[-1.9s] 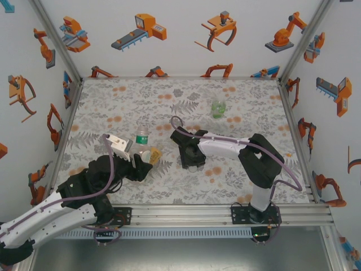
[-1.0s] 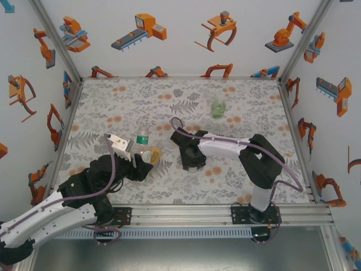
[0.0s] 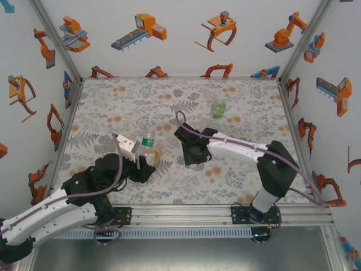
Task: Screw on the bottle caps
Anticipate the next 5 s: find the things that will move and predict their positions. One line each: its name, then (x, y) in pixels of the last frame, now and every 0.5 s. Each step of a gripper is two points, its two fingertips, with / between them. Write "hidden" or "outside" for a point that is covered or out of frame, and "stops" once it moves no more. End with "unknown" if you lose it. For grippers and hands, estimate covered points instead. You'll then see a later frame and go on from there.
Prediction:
clear bottle with green label: (144, 156) (157, 161) (164, 169) (170, 176) (170, 176) (170, 177) (170, 177) (170, 177) stops
white bottle cap: hidden hidden hidden (201, 169) (200, 170) (199, 171) (199, 171) (198, 172) (197, 172) (193, 172) (192, 172)
robot's left gripper: (144, 154)/(154, 159) (159, 158)/(166, 168) (171, 168)/(171, 182) (173, 171)/(173, 185) (174, 173)/(173, 187) (174, 173)/(173, 187) (174, 173)/(173, 187) (174, 173)/(173, 188) (173, 173)/(172, 187) (172, 172)/(172, 186) (169, 172)/(169, 186)
robot's right gripper: (187, 155)/(195, 154) (192, 143)/(200, 140) (200, 158)/(204, 148) (196, 171)/(196, 160) (196, 171)/(195, 160) (195, 172)/(195, 161) (195, 172)/(194, 161) (194, 172)/(193, 161) (192, 170)/(193, 160) (190, 159)/(195, 158) (191, 158)/(195, 163)

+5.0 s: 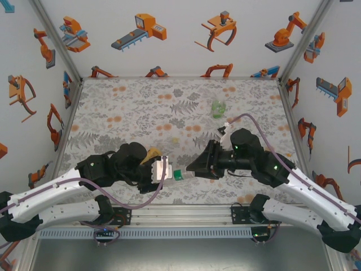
white bottle cap: (192, 172) (193, 171) (195, 172) (196, 171) (196, 169) (196, 168) (198, 172) (199, 174) stops
robot's left gripper: (169, 172)/(169, 186) (171, 170)/(171, 185) (173, 171)/(172, 186) (176, 172)/(174, 187) (175, 170)/(174, 185) (175, 170)/(174, 184) (177, 172)/(175, 186) (176, 174)/(175, 189) stops
robot's right gripper: (191, 158)/(195, 163) (192, 150)/(200, 155) (199, 149)/(208, 150) (203, 164)/(205, 150) (194, 169)/(195, 153) (193, 167)/(194, 156) (196, 173)/(195, 161) (198, 180)/(195, 168) stops

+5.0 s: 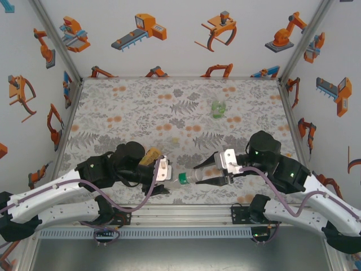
clear bottle with green label: (171, 180) (170, 180) (171, 178) (171, 176) (170, 173) (170, 168) (171, 169) (172, 171) (172, 175) stops
white bottle cap: (198, 175) (197, 174) (199, 172) (197, 168) (194, 164) (193, 159) (196, 160) (198, 163) (198, 167) (198, 169) (195, 167)
robot's left gripper: (176, 175)/(175, 190) (176, 176)/(175, 190) (178, 173)/(177, 188) (177, 172)/(177, 187) (177, 168)/(178, 182) (174, 161)/(177, 174) (178, 161)/(180, 175) (179, 166)/(180, 180) (179, 171)/(178, 186) (178, 173)/(178, 187) (177, 168)/(178, 182)
robot's right gripper: (195, 181)/(193, 169) (194, 179)/(193, 166) (196, 174)/(195, 162) (195, 173)/(195, 161) (191, 158)/(194, 150) (191, 142)/(197, 144) (197, 142)/(205, 148) (201, 148)/(210, 140) (194, 176)/(194, 156) (190, 173)/(190, 161) (191, 153)/(196, 150)

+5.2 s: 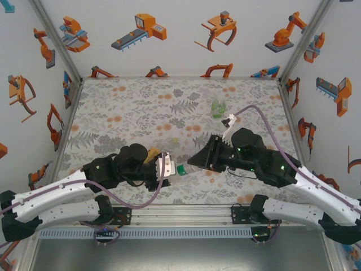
white bottle cap: (194, 165) (195, 163) (194, 167) (194, 168) (193, 166) (191, 164) (191, 163) (194, 165) (197, 170) (197, 171) (195, 169)
robot's left gripper: (176, 168)/(177, 182) (179, 166)/(180, 180) (179, 171)/(179, 185) (178, 173)/(178, 187) (178, 173)/(178, 187) (175, 168)/(177, 182) (174, 168)/(176, 181) (177, 170)/(178, 184) (180, 175)/(179, 189) (180, 175)/(179, 189) (178, 172)/(178, 186)
robot's right gripper: (192, 150)/(198, 153) (194, 142)/(203, 143) (194, 165)/(197, 144) (191, 175)/(189, 157) (189, 173)/(188, 161) (187, 155)/(192, 151) (191, 151)/(197, 154) (195, 145)/(205, 141) (191, 174)/(191, 157) (190, 174)/(190, 163) (188, 160)/(192, 154)

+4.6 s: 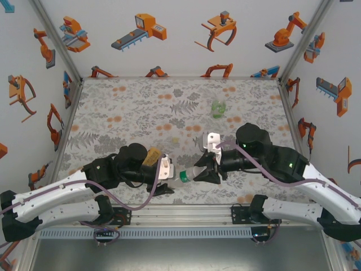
clear bottle with green label: (173, 179) (171, 176) (170, 174) (171, 172) (173, 171) (173, 170) (177, 165) (186, 139) (199, 117) (199, 115) (200, 113)
white bottle cap: (197, 172) (195, 168) (193, 166) (194, 165) (195, 164) (196, 163) (199, 158) (204, 130) (207, 102) (205, 100) (203, 97)
robot's left gripper: (180, 175)/(179, 189) (176, 172)/(177, 186) (176, 169)/(177, 183) (177, 167)/(178, 181) (178, 165)/(180, 179) (179, 164)/(180, 178) (175, 155)/(179, 176) (153, 144)/(166, 160) (145, 146)/(161, 156) (143, 155)/(159, 162) (143, 158)/(158, 164)
robot's right gripper: (190, 173)/(190, 162) (187, 156)/(192, 153) (191, 149)/(198, 151) (191, 148)/(200, 152) (191, 149)/(200, 152) (194, 148)/(201, 151) (197, 143)/(204, 146) (202, 116)/(211, 117) (203, 93)/(212, 93) (201, 88)/(209, 88) (200, 88)/(209, 88)

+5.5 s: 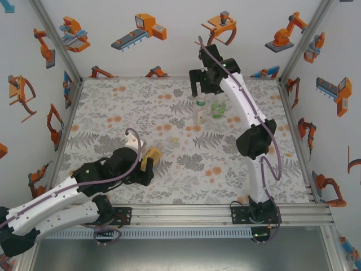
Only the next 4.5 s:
bottle with yellow label: (147, 165) (147, 165) (147, 165) (147, 165) (147, 165) (147, 165) (146, 165) (144, 160) (137, 151) (128, 156)
robot's left gripper: (138, 159)/(155, 165) (134, 155)/(152, 160) (142, 149)/(160, 153) (141, 144)/(161, 149) (145, 148)/(163, 154) (144, 161)/(160, 166) (147, 162)/(157, 164) (146, 153)/(156, 155) (136, 145)/(146, 146) (126, 152)/(137, 152)
robot's right gripper: (195, 86)/(212, 84) (203, 94)/(224, 92) (213, 114)/(235, 114) (215, 120)/(236, 120) (215, 119)/(236, 120) (216, 118)/(236, 120) (214, 117)/(234, 120) (204, 123)/(221, 127) (179, 135)/(192, 136) (168, 130)/(178, 129)

